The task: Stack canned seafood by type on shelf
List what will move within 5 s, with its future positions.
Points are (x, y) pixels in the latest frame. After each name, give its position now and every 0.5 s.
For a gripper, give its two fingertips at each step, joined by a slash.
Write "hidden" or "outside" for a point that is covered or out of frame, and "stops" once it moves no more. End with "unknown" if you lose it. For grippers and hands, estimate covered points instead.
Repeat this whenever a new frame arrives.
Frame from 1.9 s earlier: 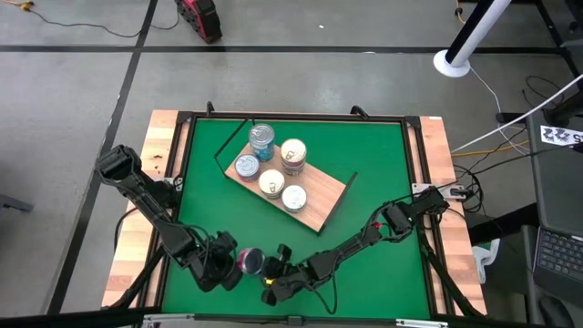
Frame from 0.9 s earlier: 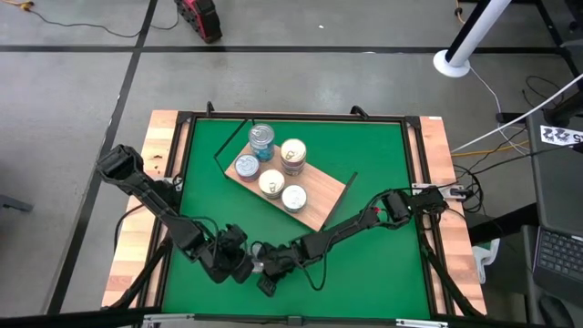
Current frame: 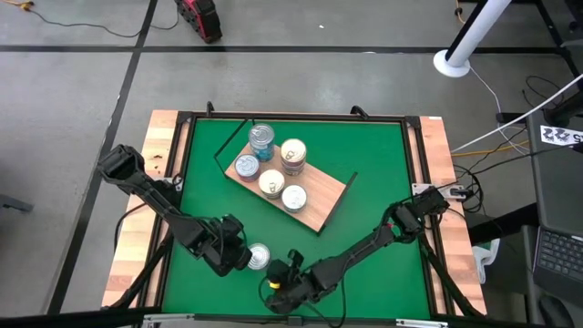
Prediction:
pink-labeled seafood can: (257, 256) (257, 256) (257, 256) (258, 257) (259, 257) (261, 259) (266, 265) (271, 273) stops
robot's left gripper: (244, 242)/(244, 242) (245, 241)/(245, 241) (247, 246)/(247, 246) (247, 248)/(247, 248) (243, 254)/(243, 254) (249, 256)/(249, 256) (255, 258)/(255, 258) (259, 267)/(259, 267) (252, 275)/(252, 275) (247, 275)/(248, 287) (257, 272)/(258, 285)
robot's right gripper: (267, 276)/(267, 276) (265, 267)/(266, 267) (267, 271)/(267, 270) (265, 263)/(265, 263) (265, 264)/(265, 263) (267, 266)/(267, 265) (268, 274)/(268, 273) stops

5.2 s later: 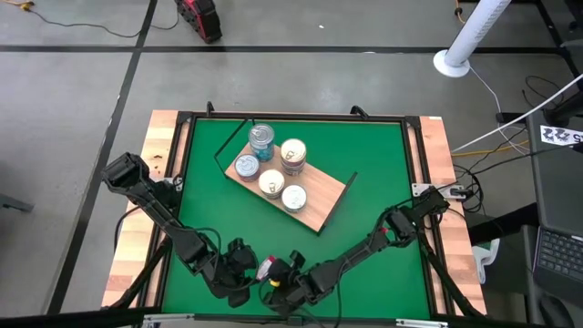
pink-labeled seafood can: (269, 270) (265, 266) (263, 264) (262, 263) (261, 263) (261, 262) (260, 261) (260, 261) (262, 261) (260, 255) (250, 231)
robot's left gripper: (258, 269)/(260, 282) (260, 265)/(261, 278) (260, 259)/(260, 273) (257, 256)/(257, 270) (256, 254)/(256, 268) (256, 255)/(256, 268) (254, 250)/(254, 264) (255, 251)/(253, 264) (253, 255)/(252, 264) (252, 253)/(250, 262) (244, 230)/(243, 239)
robot's right gripper: (268, 274)/(269, 273) (263, 272)/(263, 272) (260, 272)/(261, 272) (260, 269)/(260, 268) (256, 266)/(257, 266) (256, 268)/(257, 267) (257, 271)/(257, 271) (257, 274)/(257, 274) (258, 279)/(258, 278) (262, 295)/(263, 295) (277, 309)/(277, 308)

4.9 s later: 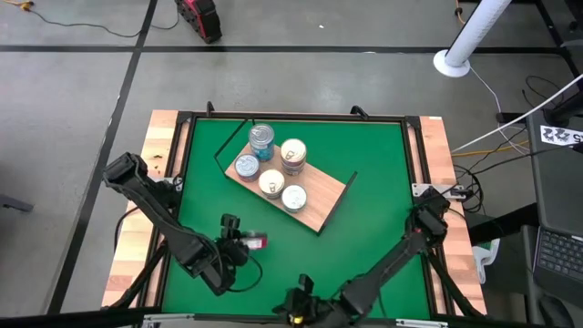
pink-labeled seafood can: (254, 241) (240, 203) (248, 168) stops
robot's left gripper: (246, 238)/(245, 247) (232, 204)/(232, 212) (241, 171)/(242, 179) (240, 161)/(241, 169) (239, 160)/(241, 168) (232, 161)/(233, 169) (237, 162)/(238, 170) (237, 163)/(237, 172) (237, 164)/(237, 172) (241, 166)/(241, 174) (241, 166)/(241, 175)
robot's right gripper: (271, 309)/(271, 309) (295, 295)/(295, 295) (319, 260)/(319, 259) (346, 219)/(347, 218) (362, 203)/(362, 203) (375, 187)/(375, 187) (375, 185)/(375, 185) (375, 185)/(375, 185) (368, 170)/(368, 170) (343, 176)/(343, 176) (351, 175)/(351, 174)

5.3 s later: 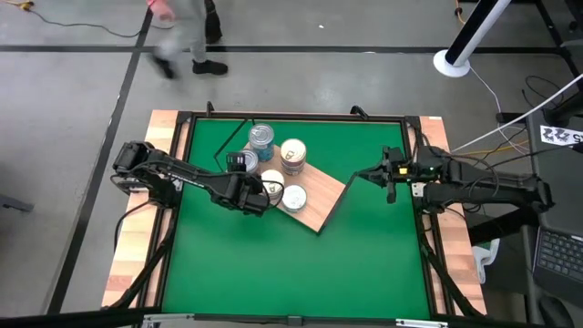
robot's left gripper: (241, 166)/(242, 175) (235, 168)/(235, 176) (221, 161)/(225, 171) (233, 174)/(233, 185) (225, 170)/(225, 179) (230, 173)/(231, 182) stops
robot's right gripper: (357, 174)/(357, 174) (361, 175)/(361, 175) (372, 170)/(372, 170) (376, 163)/(376, 163) (378, 157)/(378, 157) (372, 165)/(373, 165) (367, 175)/(367, 174) stops

